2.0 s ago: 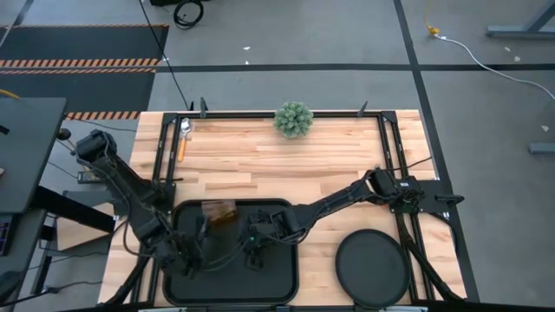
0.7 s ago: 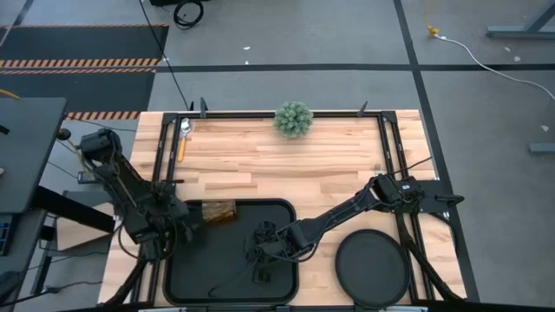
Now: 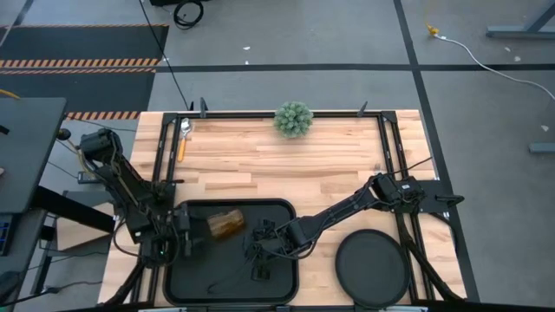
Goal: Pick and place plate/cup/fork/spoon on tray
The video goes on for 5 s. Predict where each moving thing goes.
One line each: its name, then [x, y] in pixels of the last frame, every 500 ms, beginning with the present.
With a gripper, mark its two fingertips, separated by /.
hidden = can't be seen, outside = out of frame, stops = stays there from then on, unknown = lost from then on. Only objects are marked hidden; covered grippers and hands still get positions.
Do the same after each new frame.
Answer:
amber cup: [226, 224] [229, 222] [229, 223] [235, 226] [244, 231] [250, 234] [239, 226] [232, 220] [229, 218] [229, 223] [217, 229]
robot's left gripper: [210, 220]/[212, 238] [211, 215]/[213, 233] [205, 201]/[210, 217] [217, 212]/[219, 229] [219, 224]/[219, 241] [218, 233]/[216, 250] [217, 233]/[215, 251] [217, 217]/[219, 234] [218, 213]/[220, 224] [222, 213]/[222, 214] [202, 216]/[202, 217]
robot's right gripper: [247, 258]/[249, 248] [247, 258]/[249, 248] [247, 258]/[249, 248] [248, 262]/[250, 252] [249, 256]/[252, 246] [257, 250]/[260, 241] [254, 251]/[257, 242] stops

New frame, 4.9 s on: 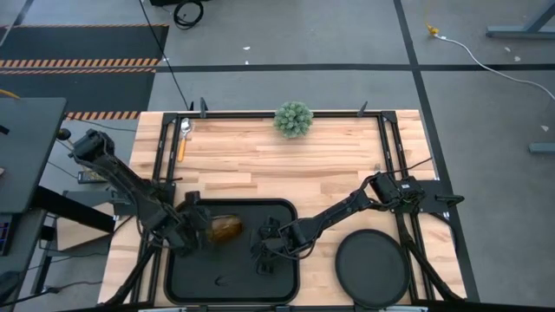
amber cup: [224, 229] [188, 231] [186, 214] [187, 212] [186, 209] stops
robot's left gripper: [212, 216]/[212, 217] [170, 216]/[170, 217] [180, 200]/[180, 201] [180, 200]/[180, 200] [182, 197]/[181, 198] [182, 192]/[181, 201] [188, 190]/[188, 199] [183, 185]/[184, 194] [182, 183]/[183, 192] [186, 175]/[187, 184] [186, 172]/[188, 181]
robot's right gripper: [254, 250]/[255, 245] [254, 253]/[255, 248] [254, 253]/[255, 248] [255, 260]/[255, 255] [254, 259]/[254, 253] [253, 257]/[253, 251] [251, 257]/[251, 252] [251, 261]/[251, 255] [227, 239]/[227, 234] [212, 260]/[211, 254] [216, 256]/[215, 251]

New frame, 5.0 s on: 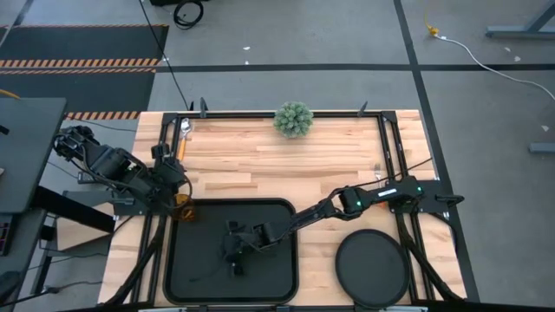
amber cup: [182, 207] [196, 203] [215, 191] [220, 184] [220, 184] [220, 184] [220, 177] [226, 168] [239, 154] [258, 153] [258, 152]
black rectangular tray: [232, 251] [248, 243] [266, 230] [271, 221] [271, 221] [271, 221] [275, 207] [281, 195] [289, 190] [291, 192] [287, 193]
robot's left gripper: [186, 172]/[188, 181] [186, 173]/[188, 182] [187, 179]/[188, 188] [188, 212]/[185, 222] [187, 213]/[184, 222] [183, 217]/[181, 226] [182, 219]/[179, 228] [184, 214]/[182, 223] [187, 210]/[185, 219] [187, 207]/[185, 216] [188, 205]/[186, 214]
robot's right gripper: [216, 256]/[215, 251] [235, 246]/[235, 241] [253, 229]/[253, 224] [250, 268]/[249, 263] [254, 285]/[253, 271] [274, 273]/[275, 262] [294, 244]/[296, 236] [288, 244]/[289, 235] [287, 238]/[289, 233] [288, 238]/[289, 234] [280, 240]/[281, 235]

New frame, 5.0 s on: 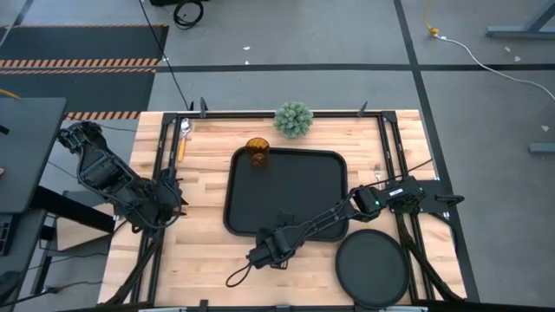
amber cup: [258, 152] [258, 152] [255, 151] [253, 151] [247, 153] [244, 156] [244, 156] [245, 157] [245, 158] stops
robot's left gripper: [188, 205]/[186, 214] [190, 195]/[189, 204] [184, 191]/[185, 199] [181, 189]/[182, 196] [194, 212]/[194, 220] [200, 217]/[200, 224] [212, 220]/[212, 227] [228, 224]/[227, 231] [229, 242]/[227, 250] [220, 207]/[221, 214] [240, 220]/[240, 228]
robot's right gripper: [280, 240]/[281, 235] [279, 208]/[281, 199] [279, 166]/[281, 159] [272, 154]/[271, 146] [261, 155]/[261, 148] [253, 182]/[254, 175] [239, 265]/[238, 256] [235, 290]/[234, 281] [252, 282]/[252, 272] [265, 303]/[265, 293] outside/[271, 304]

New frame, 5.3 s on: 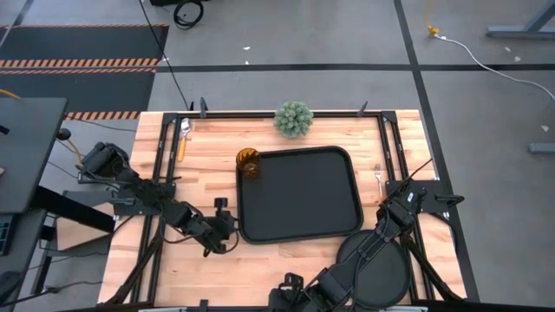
black round plate: [374, 269] [374, 269] [374, 269] [374, 267] [374, 267] [373, 269] [374, 268] [364, 255] [335, 228] [305, 200] [292, 186]
robot's left gripper: [241, 221]/[241, 229] [225, 238]/[225, 246] [223, 237]/[223, 245] [222, 235]/[222, 242] [221, 246]/[221, 254] [231, 254]/[229, 262] [230, 255]/[229, 263] [234, 259]/[232, 268] [238, 263]/[235, 272] stops
robot's right gripper: outside outside/[306, 308] outside/[340, 304] [345, 300]/[354, 291] [346, 298]/[354, 290] [344, 293]/[350, 287] [346, 287]/[350, 284] [345, 283]/[346, 282] [307, 269]/[307, 268] [287, 226]/[288, 225] [283, 218]/[283, 216]

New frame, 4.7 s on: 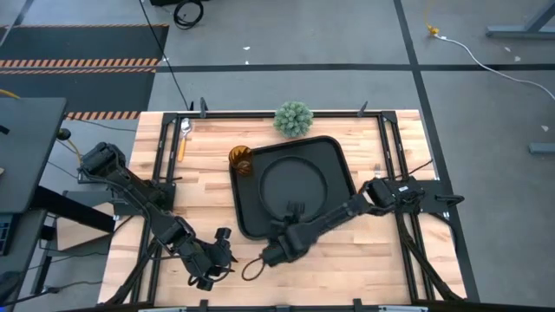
black round plate: [293, 189] [291, 183] [293, 178] [294, 176] [294, 177] [293, 184] stops
robot's left gripper: [238, 263]/[235, 272] [238, 263]/[235, 272] [235, 266]/[232, 275] [234, 266]/[231, 275] [236, 264]/[234, 272] [240, 256]/[238, 265] [239, 256]/[236, 266] [263, 215]/[262, 225] [267, 131]/[269, 140] [255, 87]/[257, 89] [270, 88]/[271, 89]
robot's right gripper: [288, 221]/[288, 220] [280, 219]/[281, 213] [307, 214]/[308, 208] [333, 215]/[337, 209] [335, 216]/[339, 212] [324, 231]/[328, 228] [321, 231]/[325, 227] [339, 225]/[343, 221] [339, 220]/[344, 215] [339, 216]/[343, 211] [341, 204]/[345, 199]

